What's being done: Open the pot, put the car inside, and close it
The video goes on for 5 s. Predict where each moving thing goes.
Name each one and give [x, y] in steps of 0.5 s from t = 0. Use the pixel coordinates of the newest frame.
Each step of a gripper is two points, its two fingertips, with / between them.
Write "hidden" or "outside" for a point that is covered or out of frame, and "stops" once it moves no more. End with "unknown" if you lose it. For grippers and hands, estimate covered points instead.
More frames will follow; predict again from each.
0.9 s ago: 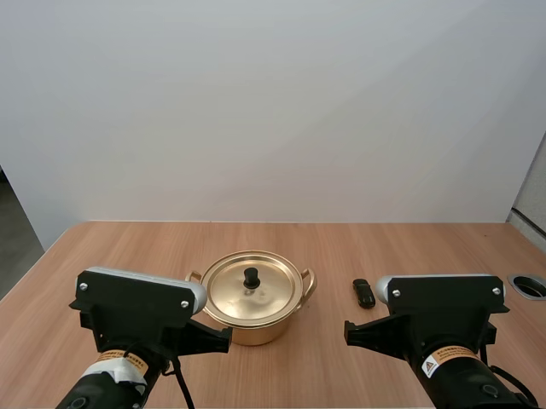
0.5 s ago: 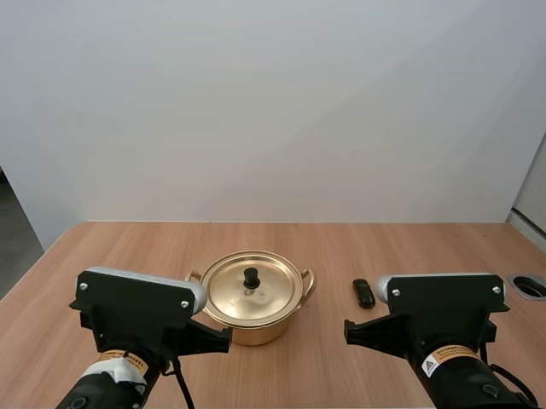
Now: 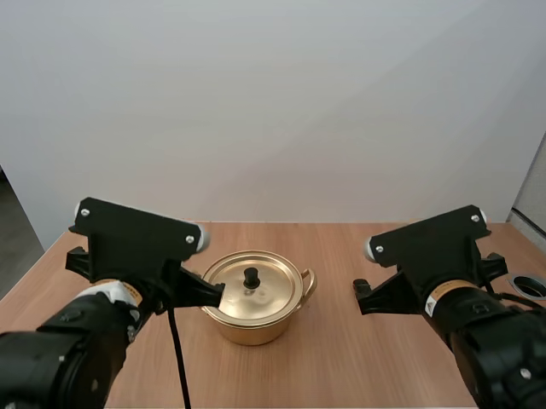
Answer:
gold pot lid with black knob: [252, 287] [252, 287] [252, 287] [252, 287] [251, 287] [248, 286] [231, 239] [228, 98] [236, 100] [244, 102] [248, 170]
black toy car: [363, 293] [363, 293] [363, 293] [363, 293] [364, 293] [364, 294] [371, 261] [311, 230] [285, 262] [258, 295] hidden
robot's left gripper: [174, 252]/[174, 252] [212, 248]/[212, 248] [250, 262]/[277, 274] [247, 262]/[270, 277] [248, 264]/[271, 279] [253, 269]/[263, 277] [235, 221]/[247, 228] [223, 77]/[240, 84] [234, 67]/[252, 73] [236, 80]/[254, 86] [243, 175]/[257, 181]
robot's right gripper: [408, 263]/[408, 263] [397, 247]/[400, 246] [369, 266]/[400, 255] [357, 267]/[386, 259] [353, 289]/[379, 282] [356, 296]/[373, 292] [361, 256]/[379, 251] [295, 225]/[312, 217] [246, 285]/[262, 273] [282, 251]/[292, 245] [375, 216]/[375, 216]

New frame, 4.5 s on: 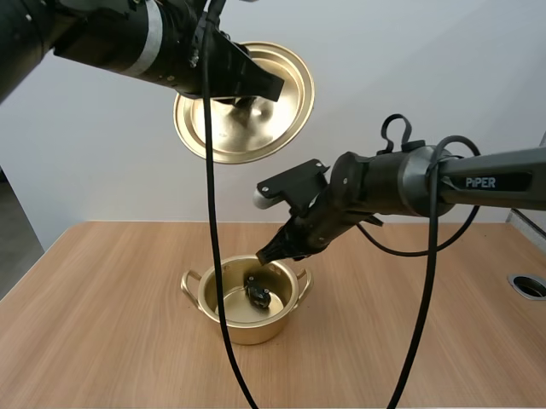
gold pot lid with black knob: [244, 102] [248, 170] [251, 239] [253, 280] [251, 283] [249, 285] stops
robot's left gripper: [236, 80]/[254, 86] [243, 175]/[257, 181] [242, 256]/[254, 262] [248, 263]/[259, 269] [243, 239]/[263, 250] [220, 142]/[220, 142] [184, 137]/[185, 137] [139, 206]/[139, 206] [150, 256]/[150, 256] [162, 280]/[163, 280] [163, 277]/[163, 277]
robot's right gripper: [282, 251]/[292, 245] [375, 216]/[375, 216] [381, 212]/[381, 212] [381, 211]/[381, 211] [379, 210]/[379, 210] [353, 182]/[353, 182] [357, 190]/[357, 190] [365, 211]/[365, 211] [385, 221]/[385, 221] [396, 261]/[396, 261] [401, 302]/[401, 302]

